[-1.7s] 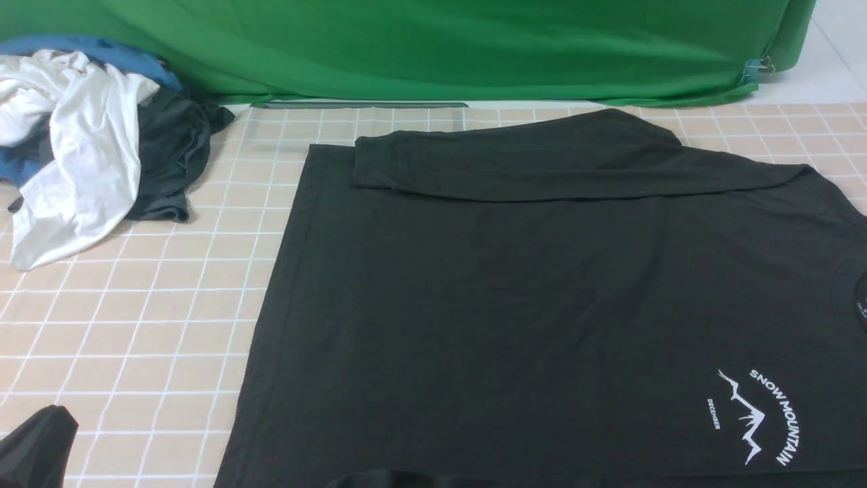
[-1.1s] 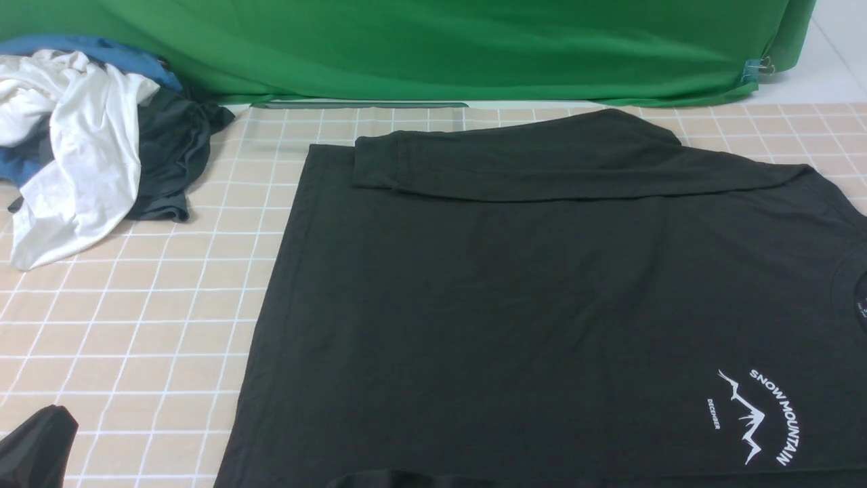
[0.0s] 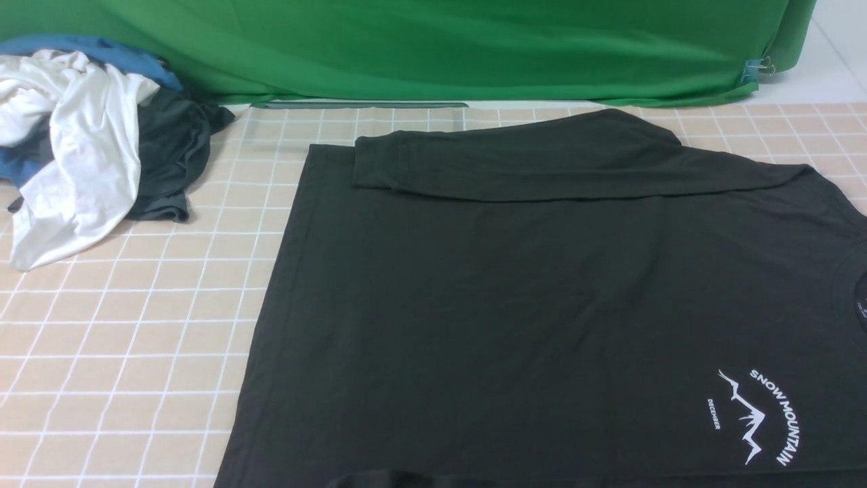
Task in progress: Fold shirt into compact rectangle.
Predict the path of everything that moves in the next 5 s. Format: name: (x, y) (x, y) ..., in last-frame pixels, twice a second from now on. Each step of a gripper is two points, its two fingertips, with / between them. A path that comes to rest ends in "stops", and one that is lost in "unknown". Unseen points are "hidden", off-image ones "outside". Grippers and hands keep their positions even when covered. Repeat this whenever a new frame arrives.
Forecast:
robot's left gripper: outside (146, 442)/(148, 442) outside outside outside (311, 474)/(315, 474) (305, 263)/(309, 263) (300, 214)/(304, 214) (311, 222)/(315, 222) (269, 229)/(307, 236) (265, 443)/(266, 442)

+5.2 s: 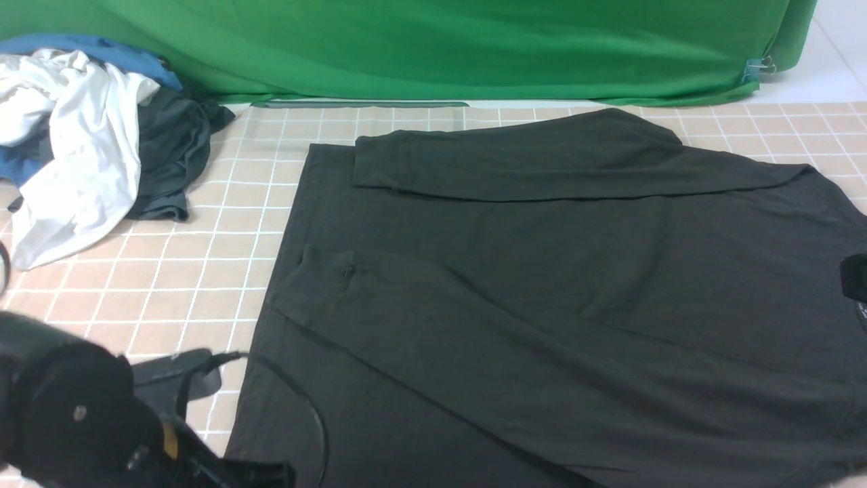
black long-sleeve shirt: (561, 323) (561, 323) (551, 328) (549, 329) (549, 329) (550, 333) (559, 345) stops
robot's left gripper: outside outside outside outside outside outside outside outside (254, 268)/(257, 267) (320, 177)/(343, 171) (337, 199)/(382, 189)
robot's right gripper: outside outside outside outside outside/(847, 469) outside outside outside outside outside outside

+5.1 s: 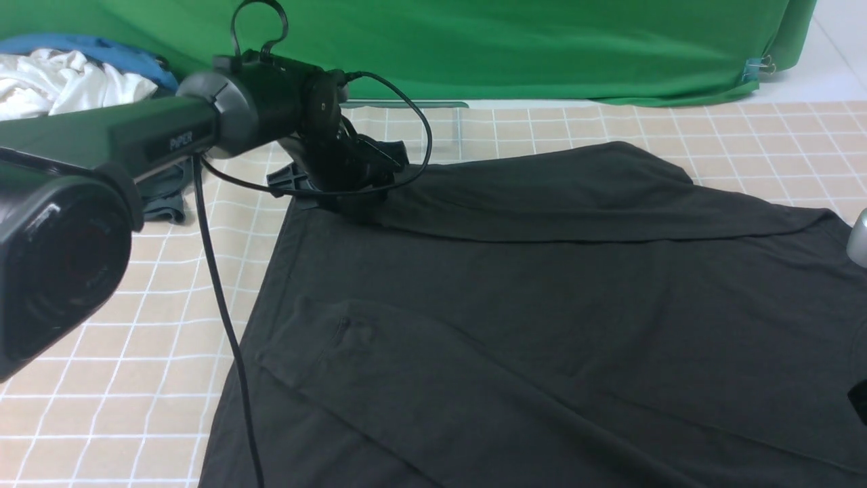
robot's left gripper: (341, 200)/(385, 192) (366, 198)/(370, 197) (345, 140)/(350, 139) (306, 215)/(311, 214) (286, 307)/(292, 306) (251, 345)/(276, 343) outside outside outside outside outside
robot's right gripper: outside outside outside outside outside outside (864, 341)/outside (863, 340)/outside (854, 315)/outside (854, 315)/outside outside

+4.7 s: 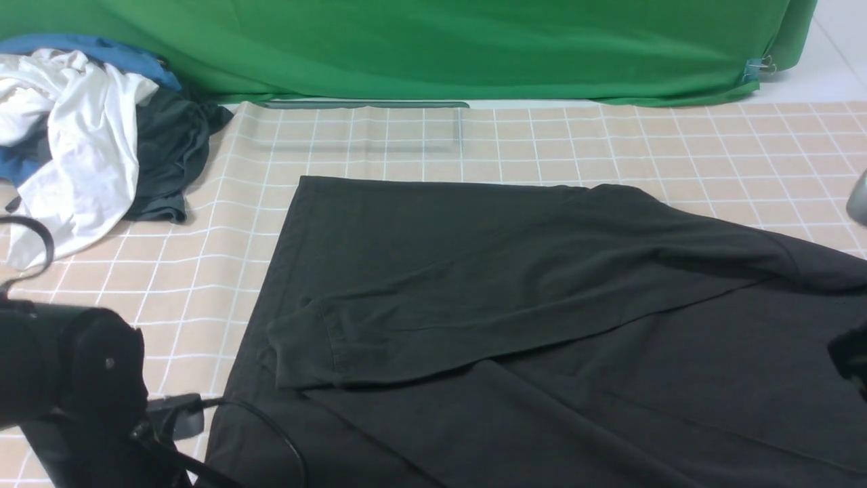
black long-sleeve shirt: (555, 357) (555, 357) (555, 357) (555, 357) (555, 355) (552, 341) (547, 317) (547, 309) (547, 309) (547, 294) (548, 269)
robot's left gripper: outside outside outside outside outside (184, 434)/(188, 433) (224, 283)/(227, 282) (253, 270)/(256, 269) (253, 270)/(256, 269) (252, 251)/(255, 250) (262, 168)/(265, 167)
robot's right gripper: outside outside outside outside outside outside (843, 329)/(849, 328) (792, 275)/(825, 269) (657, 306)/(693, 276) (673, 257)/(679, 253) (684, 187)/(690, 183)

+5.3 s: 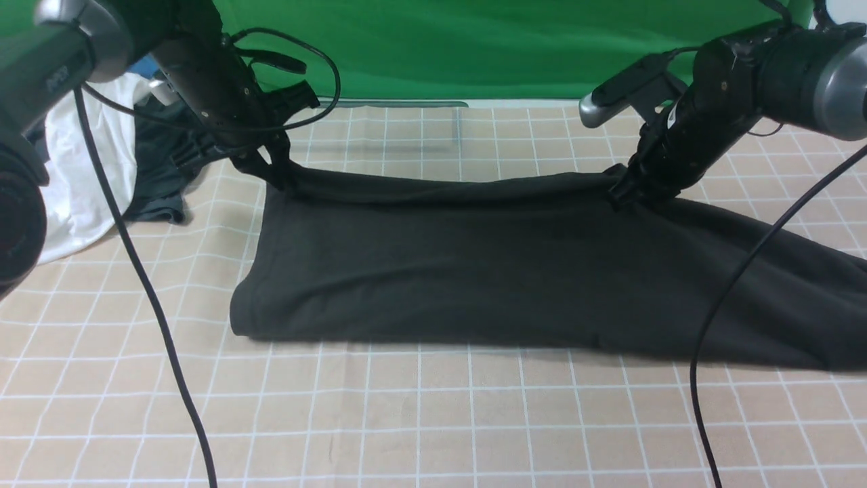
robot's left gripper: (281, 180)/(283, 179) (285, 156)/(300, 148) (364, 194)/(366, 194) (414, 226)/(415, 226) (402, 142)/(404, 142) (378, 165)/(380, 165) (346, 316)/(348, 315) (336, 310)/(338, 310) stops
robot's right gripper: (664, 201)/(670, 198) (649, 191)/(670, 183) (702, 122)/(706, 120) (701, 126)/(705, 125) (718, 154)/(721, 152) outside outside (836, 277)/outside outside (862, 260)/outside (841, 302)/outside

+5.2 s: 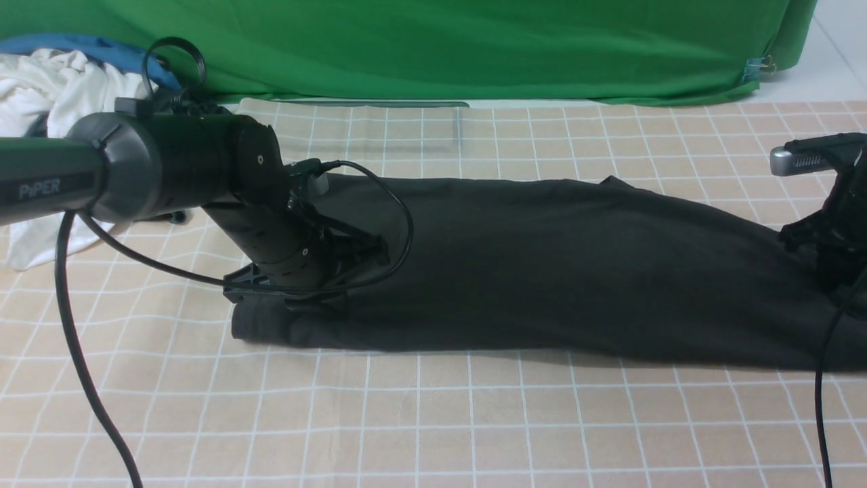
black long-sleeve shirt: (553, 270) (561, 272) (562, 273) (561, 274) (561, 274) (553, 271) (539, 267) (526, 262) (511, 262) (497, 264) (488, 266)
robot's left gripper: (340, 311)/(341, 310) (341, 312)/(342, 312) (335, 299)/(337, 299) (296, 245)/(298, 245) (274, 295)/(276, 294) (275, 298)/(277, 297) (273, 300)/(275, 300) (273, 299)/(275, 299) (286, 300)/(288, 300) (287, 301)/(289, 300) (333, 255)/(335, 254)
robot's right gripper: (862, 301)/outside outside outside outside outside outside outside (692, 115)/(702, 115) (433, 191)/(441, 193) (373, 184)/(412, 198) (572, 95)/(576, 94)

